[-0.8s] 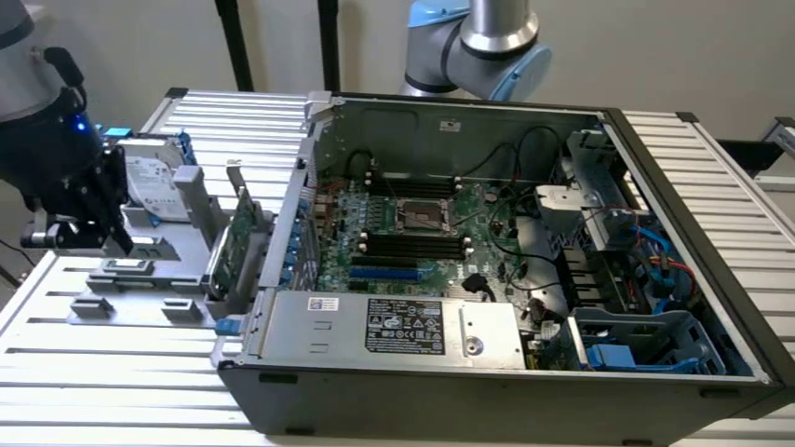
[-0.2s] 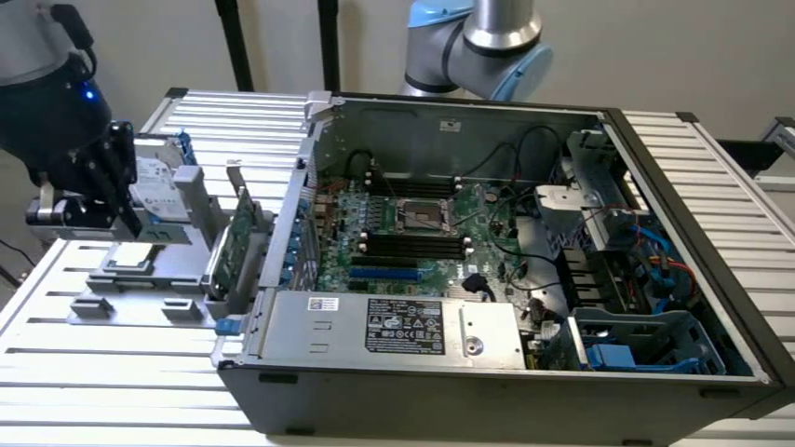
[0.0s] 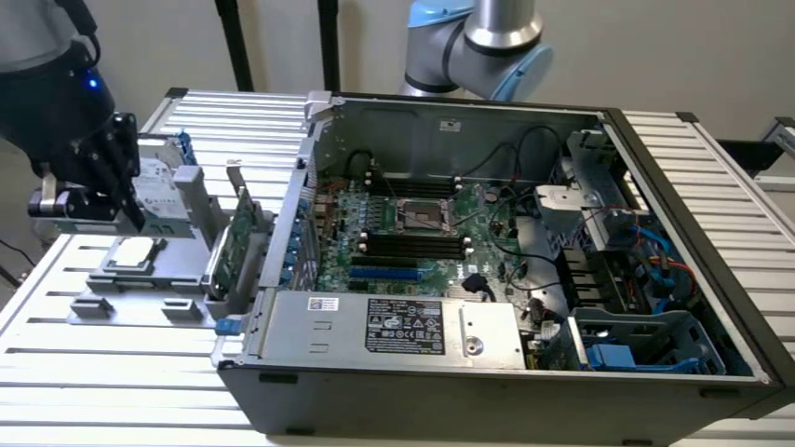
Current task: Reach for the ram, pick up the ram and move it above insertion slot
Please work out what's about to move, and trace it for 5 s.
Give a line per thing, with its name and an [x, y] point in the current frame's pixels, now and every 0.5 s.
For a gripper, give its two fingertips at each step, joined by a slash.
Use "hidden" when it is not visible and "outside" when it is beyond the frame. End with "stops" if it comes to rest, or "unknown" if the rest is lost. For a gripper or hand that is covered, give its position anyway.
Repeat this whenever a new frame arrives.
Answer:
green RAM module: [122, 225] [132, 210] [146, 197] [166, 189] [191, 186] [217, 184] [243, 181] [268, 178] [293, 177] [317, 175] [342, 174]
gripper: [137, 229]/[135, 232] [146, 212]/[144, 215] [160, 196]/[158, 198] [183, 189]/[182, 192] [209, 185]/[208, 188] [235, 183]/[234, 186] [261, 181]/[261, 184] [287, 179]/[286, 182] [312, 177]/[311, 180] [336, 177]/[336, 180] [361, 176]/[361, 179]

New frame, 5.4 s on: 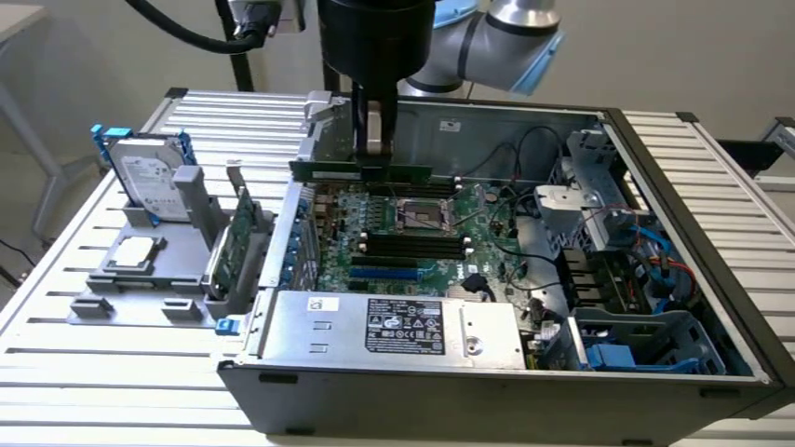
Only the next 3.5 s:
green RAM module: [361, 173] [371, 163] [380, 154] [390, 145] [398, 138] [403, 136] [408, 135] [411, 134]
gripper: [378, 173]/[379, 176] [392, 165]/[392, 168] [402, 156]/[402, 158] [408, 146]/[408, 148] [414, 139]/[414, 141] [420, 136]/[421, 138] stops

